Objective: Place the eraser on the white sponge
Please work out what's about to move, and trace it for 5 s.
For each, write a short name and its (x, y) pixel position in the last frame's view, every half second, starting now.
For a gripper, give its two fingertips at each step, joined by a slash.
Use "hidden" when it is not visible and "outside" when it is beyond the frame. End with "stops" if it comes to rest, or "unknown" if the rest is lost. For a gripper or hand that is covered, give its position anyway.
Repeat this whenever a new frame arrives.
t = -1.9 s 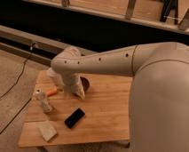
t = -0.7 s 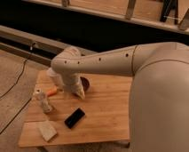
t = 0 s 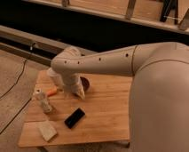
robot's right gripper: (66, 100)/(85, 98) (66, 100)/(85, 98) (68, 101)/(86, 99) (69, 106)/(86, 104) (70, 110)/(87, 109) (72, 113)/(88, 113) (72, 114)/(88, 114) (70, 115)/(86, 115) (70, 116)/(87, 116) stops

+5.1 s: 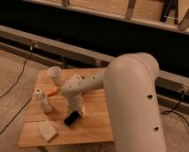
black eraser: (73, 117) (73, 117) (73, 116) (74, 115) (76, 113) (78, 109) (77, 107) (73, 109) (66, 111) (62, 116) (58, 121)
robot's right gripper: (69, 116)/(85, 117) (71, 115)/(83, 116) (76, 114)/(77, 115) (76, 112)/(77, 112) (78, 110)/(79, 110) (80, 106)/(81, 106) (79, 102)/(81, 101) (75, 103)/(76, 103) (66, 107)/(67, 106) (60, 113)/(62, 112) (56, 118)/(57, 117)

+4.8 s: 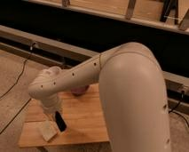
black eraser: (60, 120) (56, 122) (51, 124) (49, 125) (48, 125) (48, 125) (48, 126) (48, 128) (47, 129) stops
robot's right gripper: (58, 117)/(59, 116) (53, 119)/(54, 118) (48, 123)/(49, 122) (45, 124)/(46, 123) (45, 125)/(46, 123) (44, 125)/(45, 124) (45, 126)/(46, 125) (45, 128)/(45, 127) (42, 132)/(46, 125) (37, 139)/(50, 119) (38, 138)/(51, 118)

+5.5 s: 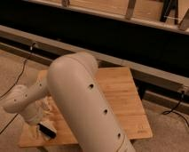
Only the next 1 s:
robot's right gripper: (38, 139)/(51, 118) (35, 134)/(50, 114) (39, 110)/(57, 95)

